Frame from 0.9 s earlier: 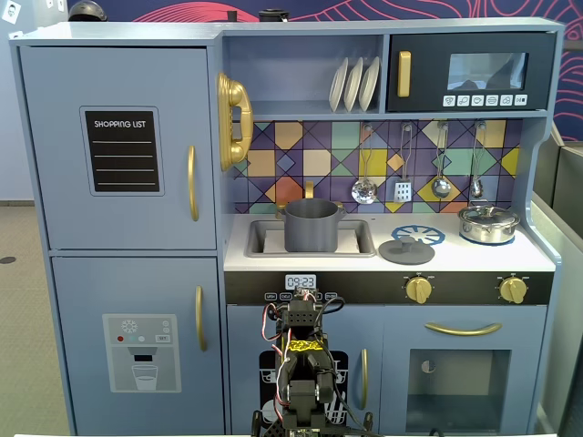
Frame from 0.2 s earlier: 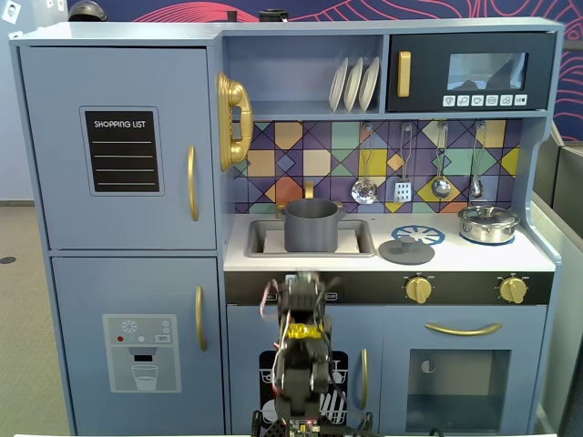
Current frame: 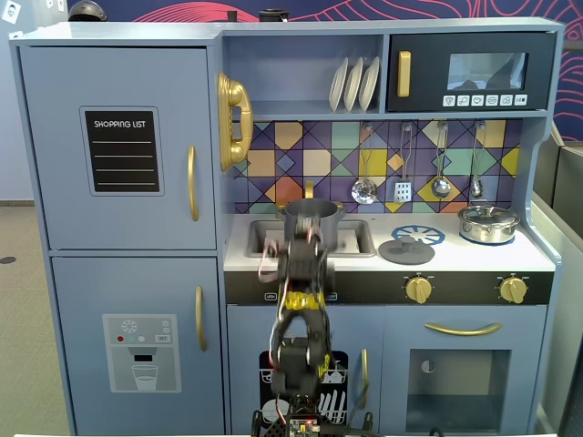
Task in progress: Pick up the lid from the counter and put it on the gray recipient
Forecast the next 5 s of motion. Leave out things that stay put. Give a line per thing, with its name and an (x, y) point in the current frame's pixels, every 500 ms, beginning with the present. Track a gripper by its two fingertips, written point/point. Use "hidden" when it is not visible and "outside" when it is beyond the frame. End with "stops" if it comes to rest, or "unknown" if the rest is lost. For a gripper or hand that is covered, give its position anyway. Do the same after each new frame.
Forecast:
gray pot lid: (406, 250) (406, 250) (406, 250) (406, 250) (406, 250) (407, 250) (408, 235) (346, 197) (317, 199) (312, 202) (312, 204)
black robot gripper: (304, 249)/(313, 249) (354, 228)/(377, 231) (382, 231)/(407, 236) (394, 236)/(418, 243) (402, 237)/(424, 244) (404, 238)/(417, 242) (402, 224)/(414, 228) (341, 185)/(352, 188) (311, 188)/(322, 188) (306, 191)/(317, 191) (306, 193)/(317, 193)

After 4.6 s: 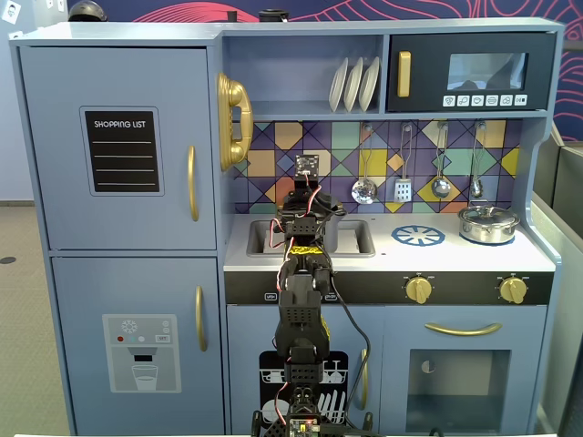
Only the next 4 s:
black robot gripper: (306, 191)/(317, 191) (306, 193)/(317, 193) (307, 196)/(318, 196) (305, 197)/(323, 198) (306, 198)/(333, 201) (309, 235)/(331, 237) (310, 295)/(322, 296) (308, 319)/(314, 319) (305, 319)/(311, 319)

